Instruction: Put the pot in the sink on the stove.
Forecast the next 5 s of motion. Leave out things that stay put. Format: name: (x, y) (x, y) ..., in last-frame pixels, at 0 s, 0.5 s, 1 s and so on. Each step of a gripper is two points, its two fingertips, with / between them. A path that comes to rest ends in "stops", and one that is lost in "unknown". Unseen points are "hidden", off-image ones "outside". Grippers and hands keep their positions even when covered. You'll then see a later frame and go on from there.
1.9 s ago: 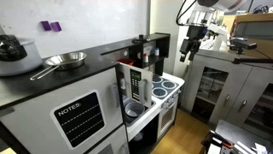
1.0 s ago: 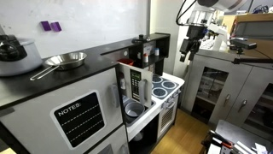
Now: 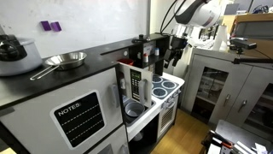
gripper: (174, 66)/(166, 68) (165, 71)/(157, 73) (161, 79)/(152, 80) (159, 86)/(150, 88) (157, 92)/(149, 94) (156, 92)/(148, 95) (156, 92)/(148, 95) (156, 92)/(148, 95) (154, 92)/(146, 95) (152, 96)/(143, 100) (149, 97)/(141, 101)

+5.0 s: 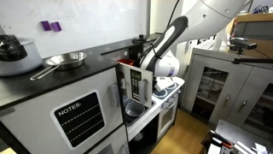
small gray pot: (134, 110) (134, 110) (134, 110) (134, 110) (134, 110) (133, 111) (133, 110) (134, 108) (133, 103) (138, 100) (143, 97)
gripper: (149, 97)/(141, 101) (147, 99)/(139, 104) (146, 101)/(137, 106) (145, 104)/(137, 108) (145, 105)/(137, 109) (142, 107)/(139, 109) (140, 106)/(140, 106) (140, 105)/(140, 105) (140, 100)/(139, 100) (141, 94)/(140, 95) (147, 92)/(147, 92)

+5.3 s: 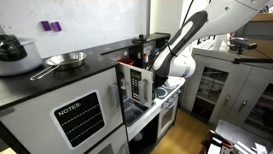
small gray pot: (146, 96) (152, 90) (155, 85) (157, 81) (158, 79) (158, 81) (157, 84) (157, 85) (158, 87) stops
gripper: (153, 92)/(153, 92) (160, 89)/(159, 89) (164, 86)/(164, 86) (166, 83)/(165, 82) (167, 81)/(167, 81) (167, 84)/(167, 84) (167, 85)/(166, 85) (166, 86)/(165, 85) (166, 87)/(166, 86) (169, 87)/(165, 87) (171, 86)/(161, 84)

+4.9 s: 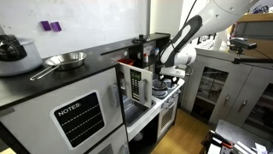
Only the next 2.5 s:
gripper: (171, 87)/(162, 85) (169, 84)/(157, 81) (171, 85)/(158, 83) (182, 86)/(168, 86) (187, 83)/(176, 88) (189, 82)/(181, 89)

